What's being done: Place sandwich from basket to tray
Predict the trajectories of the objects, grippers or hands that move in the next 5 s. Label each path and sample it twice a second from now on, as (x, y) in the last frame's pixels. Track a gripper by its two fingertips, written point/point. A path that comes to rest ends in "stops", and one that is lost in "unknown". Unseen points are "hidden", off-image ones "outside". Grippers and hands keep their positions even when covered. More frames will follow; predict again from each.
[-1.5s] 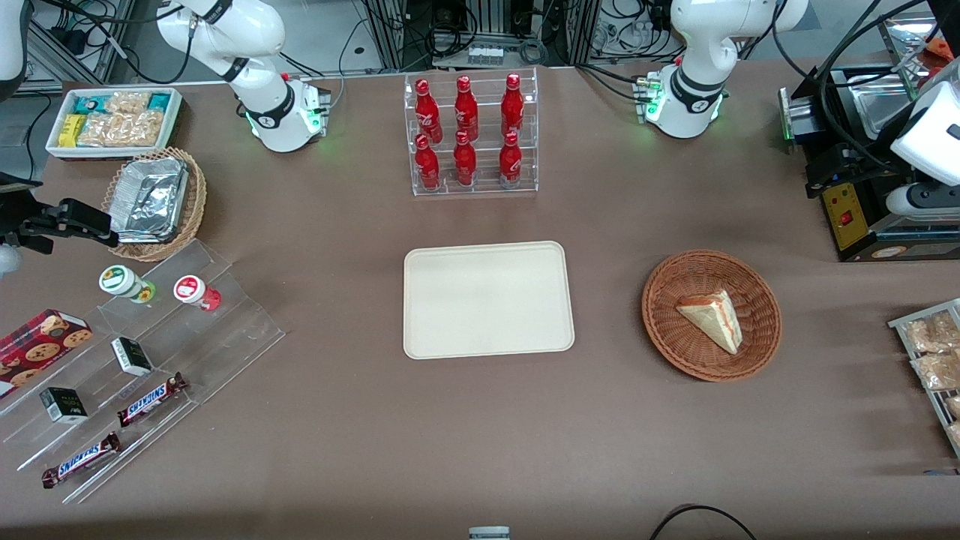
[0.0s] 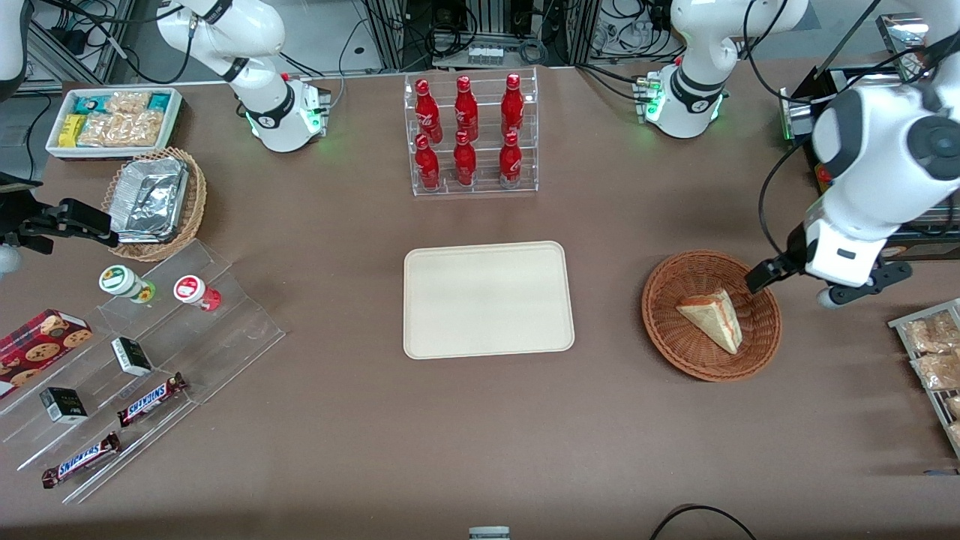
triangular sandwich: (714, 320) (714, 320) (714, 320) (714, 320) (714, 320) (715, 321) (714, 316) (695, 301) (625, 290) (560, 296) (504, 303)
gripper: (753, 289)/(797, 270) (730, 307)/(762, 284) (712, 315)/(742, 290) (706, 312)/(736, 288) (700, 314)/(730, 291) (706, 311)/(720, 300) (721, 306)/(727, 301) (691, 279)/(698, 276) (621, 263)/(629, 261) (552, 266)/(559, 265) (500, 275)/(507, 275)

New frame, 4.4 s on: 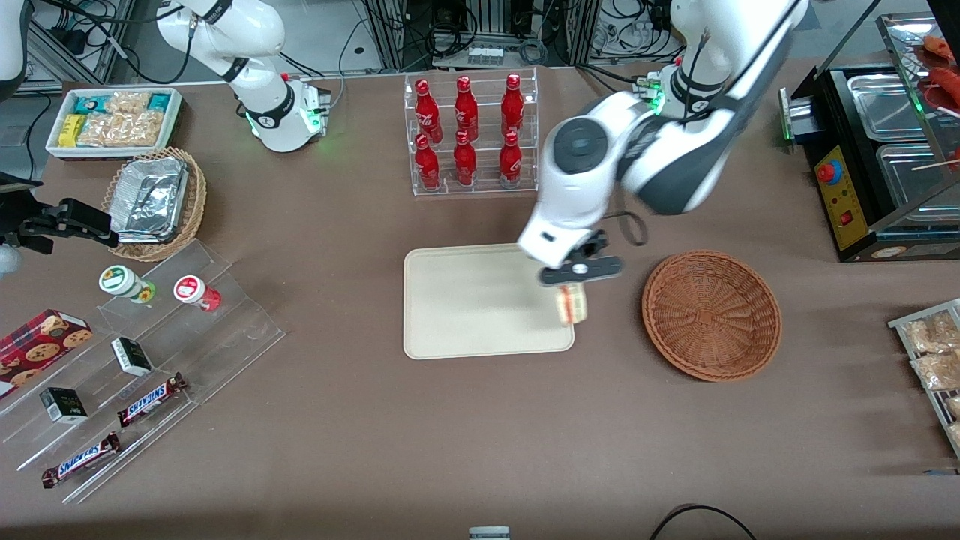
triangular sandwich: (567, 295) (508, 303) (490, 300) stops
gripper: (561, 265)/(568, 264) (503, 274)/(510, 274) (486, 276)/(492, 276) (485, 278)/(491, 278) (472, 282)/(506, 283) (506, 286)/(554, 277) (613, 274)/(665, 254) (689, 242)/(749, 228) (773, 205)/(838, 200) (785, 179)/(849, 177) (797, 186)/(861, 184)

